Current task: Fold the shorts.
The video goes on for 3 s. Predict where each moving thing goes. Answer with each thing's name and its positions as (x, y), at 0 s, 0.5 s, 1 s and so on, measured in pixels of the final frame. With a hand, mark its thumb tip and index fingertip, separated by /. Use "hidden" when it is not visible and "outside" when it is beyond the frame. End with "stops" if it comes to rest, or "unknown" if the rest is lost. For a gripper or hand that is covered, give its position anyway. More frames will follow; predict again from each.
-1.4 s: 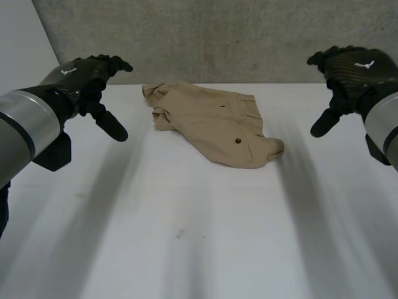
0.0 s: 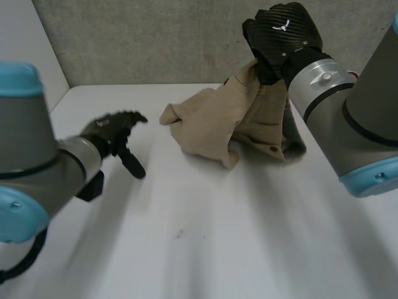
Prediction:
khaki shorts: (236, 120) (234, 130) (237, 139) (231, 149) (186, 160) (142, 172) (107, 181)
left robot hand: (142, 175)/(146, 120) (186, 214)/(182, 168) (231, 204)/(223, 164) (240, 182)/(238, 165) (202, 144)/(201, 127) (165, 105)/(164, 89) (134, 75)/(135, 59)
right robot hand: (261, 73)/(254, 58) (241, 69)/(234, 51) (240, 79)/(232, 61) (242, 100)/(236, 79) (251, 134)/(245, 100) (259, 168)/(254, 122) (266, 195)/(261, 139)

